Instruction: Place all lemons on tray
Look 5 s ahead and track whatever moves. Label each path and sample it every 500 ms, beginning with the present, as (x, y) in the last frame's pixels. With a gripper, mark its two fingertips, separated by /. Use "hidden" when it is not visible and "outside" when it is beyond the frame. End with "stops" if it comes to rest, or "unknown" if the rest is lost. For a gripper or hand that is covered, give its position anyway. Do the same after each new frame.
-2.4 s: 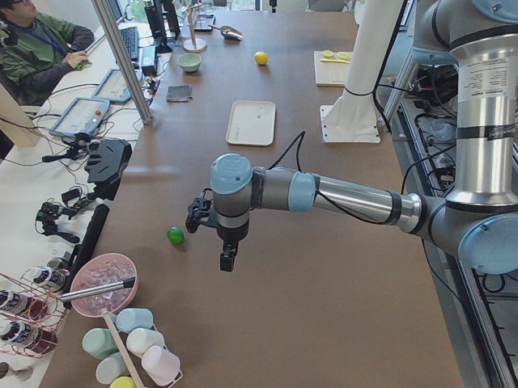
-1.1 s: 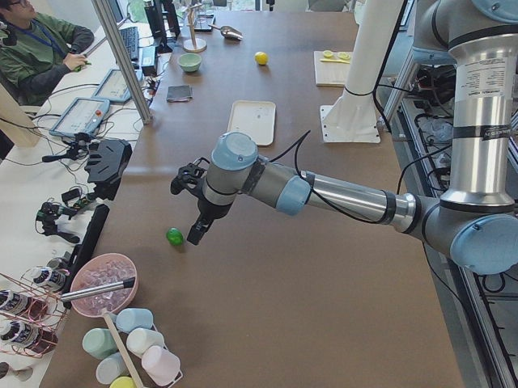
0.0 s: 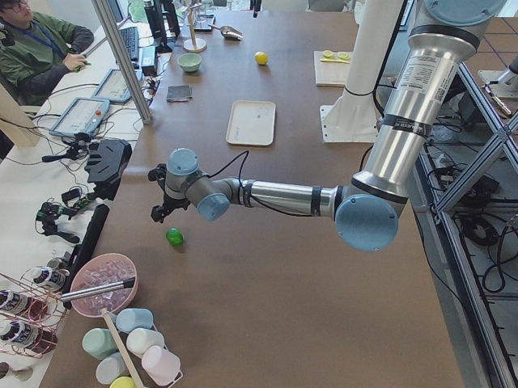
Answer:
green lime: (175, 237) (175, 237) (174, 235) (173, 231) (172, 227) (176, 214) (198, 173) (218, 139) (230, 131) (239, 125) (241, 125)
robot's left gripper: (160, 221)/(182, 209) (165, 233)/(186, 223) (162, 243)/(183, 233) (164, 241)/(184, 231) (169, 244)/(183, 237) (165, 218)/(176, 213) (187, 177)/(195, 170) (219, 146)/(224, 138) (237, 130)/(240, 122) (237, 128)/(244, 114) (222, 135)/(231, 119)

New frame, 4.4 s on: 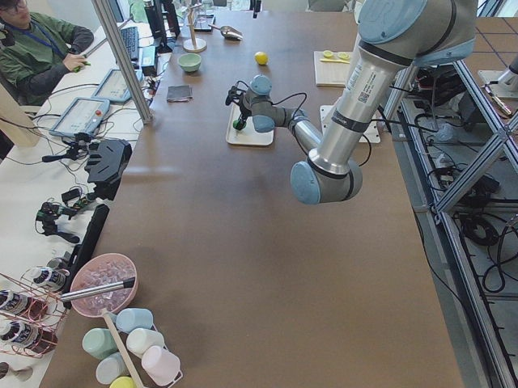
yellow lemon: (261, 58) (261, 58) (261, 58) (261, 58) (261, 58) (261, 58) (260, 57) (259, 56) (257, 72) (256, 89) (254, 106)
robot's left gripper: (237, 129)/(243, 116) (228, 129)/(236, 113) (209, 164)/(221, 148) (206, 173)/(220, 158) stops
robot's right gripper: (253, 18)/(250, 10) (253, 20)/(251, 13) (253, 32)/(253, 23) (253, 43)/(257, 36) (254, 54)/(260, 47) (256, 60)/(262, 53) (257, 63)/(261, 57) (253, 61)/(257, 56) (254, 78)/(257, 72) (249, 102)/(252, 94) (247, 111)/(251, 101)

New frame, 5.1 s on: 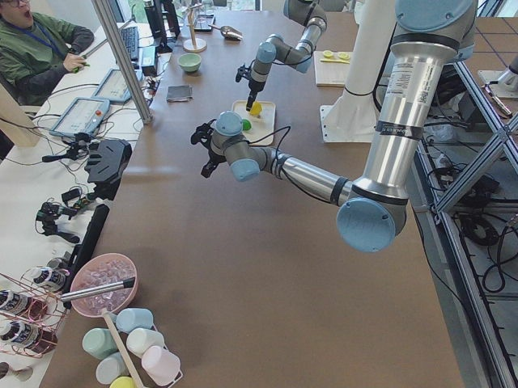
robot's left gripper: (207, 176)/(221, 160) (208, 178)/(221, 163) (206, 191)/(218, 174) (197, 205)/(209, 184) (206, 238)/(215, 214) (206, 265)/(215, 239) (216, 289)/(226, 259) (233, 292)/(240, 261) (231, 289)/(240, 258) stops
robot's right gripper: (247, 111)/(251, 101) (242, 96)/(245, 84) (241, 58)/(240, 47) (248, 20)/(246, 12) (262, 2)/outside (272, 4)/outside stops

